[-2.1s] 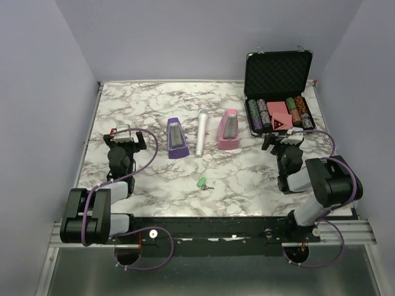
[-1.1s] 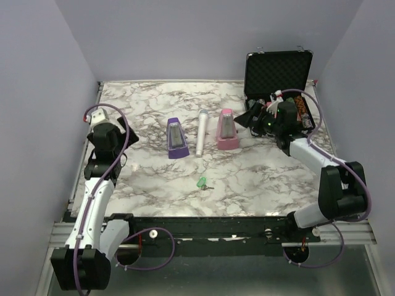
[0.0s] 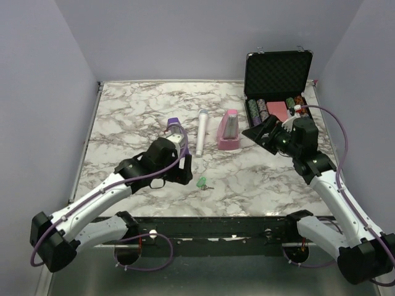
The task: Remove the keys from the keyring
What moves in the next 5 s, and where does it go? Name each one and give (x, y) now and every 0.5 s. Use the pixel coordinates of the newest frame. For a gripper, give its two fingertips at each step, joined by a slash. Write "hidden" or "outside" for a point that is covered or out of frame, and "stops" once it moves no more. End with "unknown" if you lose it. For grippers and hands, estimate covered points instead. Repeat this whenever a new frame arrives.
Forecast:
robot's left gripper: (173, 171)/(191, 176) (187, 174)/(201, 183) (197, 174)/(209, 183) (199, 178)/(208, 185) (204, 180)/(205, 180) (200, 174)/(211, 183) (202, 174)/(213, 183) (202, 176)/(210, 182) (203, 180)/(207, 184) (203, 182)/(206, 184) (202, 164)/(206, 166)
robot's right gripper: (244, 132)/(256, 140) (239, 134)/(250, 141) (238, 134)/(248, 140) (237, 134)/(248, 140) (237, 135)/(248, 141) (238, 135)/(248, 142) (238, 136)/(248, 142) (238, 138)/(248, 145) (238, 138)/(248, 145) (238, 138)/(248, 145) (237, 129)/(246, 135)

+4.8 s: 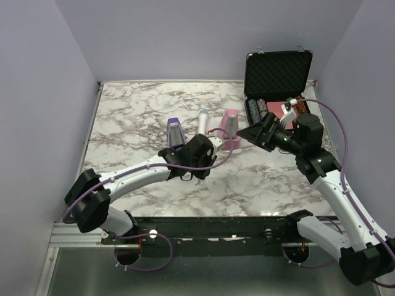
keyring with key and green tag: (201, 178) hidden (198, 136) (201, 126) (202, 118) (202, 119) (202, 119) (202, 120) (202, 123) (200, 132) (200, 131)
robot's left gripper: (205, 171)/(208, 174) (199, 148)/(203, 151) (198, 127)/(203, 129) (201, 117)/(205, 120) (202, 110)/(206, 112) (202, 107)/(206, 109) (202, 106)/(206, 108) (203, 107)/(206, 109) (201, 108)/(205, 110) (190, 108)/(207, 117) (162, 117)/(181, 130)
robot's right gripper: (238, 133)/(248, 139) (235, 123)/(239, 128) (231, 119)/(226, 120) (223, 126)/(212, 123) (216, 130)/(205, 126) (212, 129)/(203, 125) (209, 127)/(202, 124) (207, 125)/(203, 123) (204, 124)/(204, 124) (200, 124)/(200, 124) (198, 117)/(198, 117)

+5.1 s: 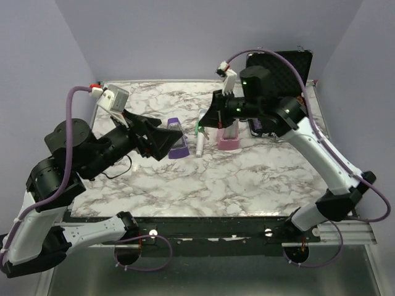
keyring with key and green tag: (200, 130) (220, 156) (214, 163) (207, 166) (211, 165) (210, 166) (210, 162) (208, 146) (208, 141) stops
robot's left gripper: (162, 121)/(182, 131) (167, 136)/(189, 140) (182, 154)/(192, 167) (196, 151)/(202, 162) (203, 155)/(206, 161) (210, 157)/(210, 157) (210, 152)/(210, 152) (206, 135)/(206, 135) (206, 130)/(206, 130) stops
robot's right gripper: (200, 123)/(200, 123) (222, 152)/(222, 152) (210, 153)/(210, 153) (209, 157)/(209, 157) (209, 157)/(209, 157) (211, 157)/(211, 157) (211, 152)/(211, 152) (208, 136)/(208, 136) (208, 131)/(208, 131) stops

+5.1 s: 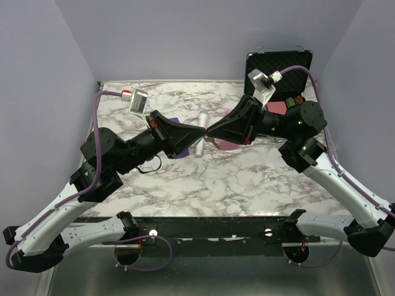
keyring with key and green tag: (207, 141) (207, 139) (207, 139) (207, 141) (210, 143) (219, 146) (221, 166) (219, 165) (216, 163) stops
robot's left gripper: (205, 129)/(205, 129) (204, 127)/(204, 127) (205, 127)/(205, 127) (205, 129)/(205, 130) (178, 118)/(189, 134) (184, 143)/(199, 157) (183, 147)/(195, 162) (187, 143)/(193, 156) (205, 147)/(209, 157) (208, 150)/(211, 156) (212, 153)/(212, 153)
robot's right gripper: (207, 132)/(206, 131) (207, 133)/(205, 131) (206, 131)/(206, 131) (206, 131)/(206, 131) (207, 140)/(207, 140) (219, 139)/(219, 139) (219, 162)/(219, 162) (215, 157)/(215, 157) (215, 156)/(215, 156) stops

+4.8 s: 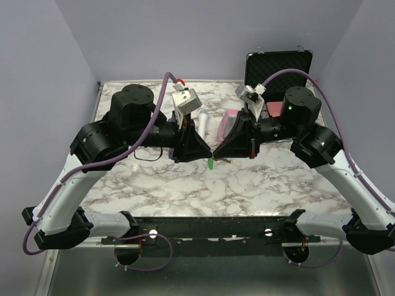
keyring with key and green tag: (214, 162) (214, 160) (213, 149) (212, 142) (211, 139) (211, 141) (207, 150) (210, 157) stops
robot's left gripper: (210, 150)/(212, 155) (213, 153)/(213, 153) (214, 139)/(214, 139) (215, 125)/(215, 125) (209, 115)/(218, 124) (181, 119)/(196, 134) (178, 136)/(192, 149) (183, 134)/(191, 146) (204, 145)/(207, 154) (204, 145)/(207, 152) (207, 146)/(208, 150)
robot's right gripper: (213, 154)/(213, 154) (213, 153)/(213, 153) (213, 140)/(213, 140) (214, 128)/(214, 128) (217, 126)/(217, 126) (211, 133)/(211, 133) (203, 142)/(203, 142) (208, 152)/(208, 152) stops

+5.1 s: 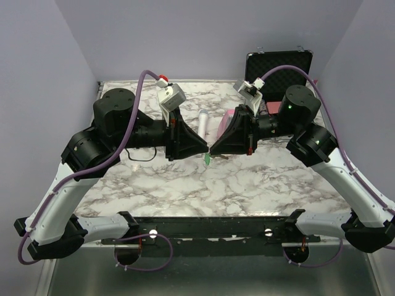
keyring with key and green tag: (211, 158) (211, 158) (210, 157) (214, 157) (216, 151) (218, 144) (220, 140) (222, 138) (220, 135) (224, 134) (218, 139)
robot's left gripper: (207, 145)/(208, 149) (208, 146)/(209, 148) (210, 147)/(210, 147) (215, 148)/(215, 148) (219, 140)/(219, 140) (223, 131)/(223, 131) (226, 127)/(226, 127) (226, 122)/(226, 122) (226, 118)/(226, 118) (217, 117)/(223, 122) (198, 122)/(210, 133)
robot's right gripper: (210, 151)/(210, 151) (210, 151)/(210, 151) (210, 150)/(210, 150) (214, 148)/(214, 148) (218, 141)/(218, 141) (221, 133)/(221, 133) (224, 129)/(224, 129) (225, 125)/(225, 125) (225, 122)/(225, 122) (224, 124)/(224, 124) (217, 132)/(217, 132)

